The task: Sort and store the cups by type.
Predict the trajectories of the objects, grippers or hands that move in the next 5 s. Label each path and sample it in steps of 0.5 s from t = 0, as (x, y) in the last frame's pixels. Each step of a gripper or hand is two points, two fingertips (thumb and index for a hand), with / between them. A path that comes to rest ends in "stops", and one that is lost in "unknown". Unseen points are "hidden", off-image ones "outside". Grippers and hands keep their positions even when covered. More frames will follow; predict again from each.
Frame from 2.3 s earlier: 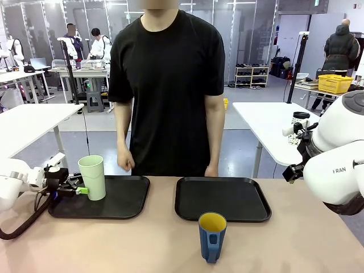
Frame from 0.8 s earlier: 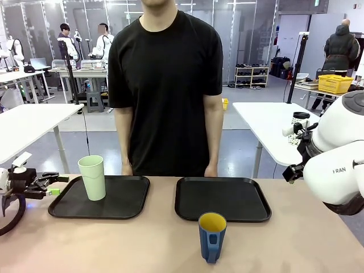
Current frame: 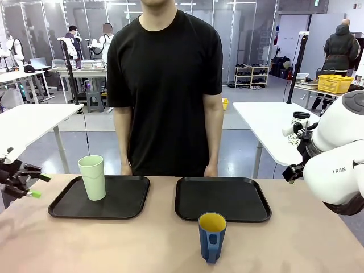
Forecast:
hand on the left: (131, 181)/(127, 185) (131, 181)/(127, 185) (131, 181)/(127, 185) (128, 180)/(124, 184) (126, 179)/(122, 184) (123, 179)/(119, 184) (121, 178)/(117, 184) (127, 180)/(123, 185) (130, 180)/(126, 185) stops
hand on the right: (205, 179)/(210, 184) (205, 179)/(209, 184) (204, 178)/(208, 183) (195, 169)/(205, 182) (187, 160)/(202, 181) (182, 157)/(200, 181) (180, 159)/(197, 183) stops
robot's left gripper: (42, 196)/(52, 180) (22, 203)/(32, 185) (16, 209)/(25, 191) stops
robot's right gripper: (318, 172)/(291, 181) (318, 172)/(291, 180) (318, 172)/(291, 180) (318, 172)/(291, 180) (318, 172)/(291, 180) (318, 172)/(291, 180) (310, 165)/(292, 183) (286, 167)/(281, 190) (286, 166)/(281, 190) (272, 187)/(275, 211) (264, 194)/(271, 218)

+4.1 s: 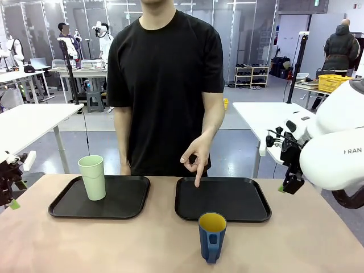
robot's right gripper: (285, 168)/(280, 191) (272, 190)/(276, 214) (261, 194)/(267, 218) (249, 198)/(255, 222) (255, 225)/(267, 250) (253, 231)/(265, 257) (249, 221)/(259, 247) (250, 222)/(260, 247) (241, 221)/(249, 245) (230, 224)/(239, 247) (223, 227)/(232, 249)

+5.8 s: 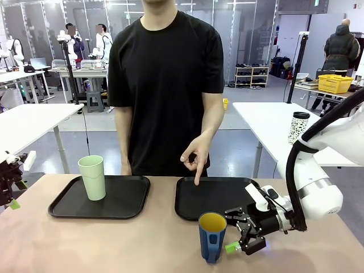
blue mug with yellow interior: (212, 236) (212, 236) (212, 236) (212, 236) (212, 235) (213, 234) (214, 220) (216, 209) (216, 209) (225, 189) (230, 169)
hand on the right: (183, 159)/(196, 185) (183, 160)/(197, 185) (184, 162)/(198, 186) (184, 162)/(198, 187) (187, 162)/(199, 181) (195, 161)/(201, 168) (203, 170)/(208, 173) (207, 177)/(212, 181) stops
robot's right gripper: (214, 227)/(225, 249) (208, 227)/(219, 249) (203, 229)/(215, 250) (199, 230)/(211, 252) (197, 236)/(207, 252) (198, 236)/(208, 252) (198, 218)/(208, 235) (199, 206)/(208, 224) (199, 207)/(208, 225) (210, 188)/(218, 204) (217, 166)/(222, 178)

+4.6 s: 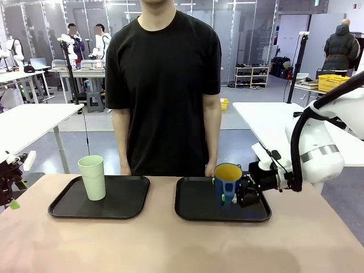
blue mug with yellow interior: (227, 184) (231, 165) (231, 164) (227, 173) (224, 180) (224, 184) stops
robot's right gripper: (213, 183)/(220, 198) (218, 164)/(223, 176) (218, 163)/(222, 175) (215, 173)/(219, 184) (213, 178)/(215, 188) (214, 181)/(216, 192) (216, 181)/(218, 193) (217, 181)/(219, 194) (224, 183)/(227, 195) (236, 184)/(239, 196) (248, 184)/(250, 197)

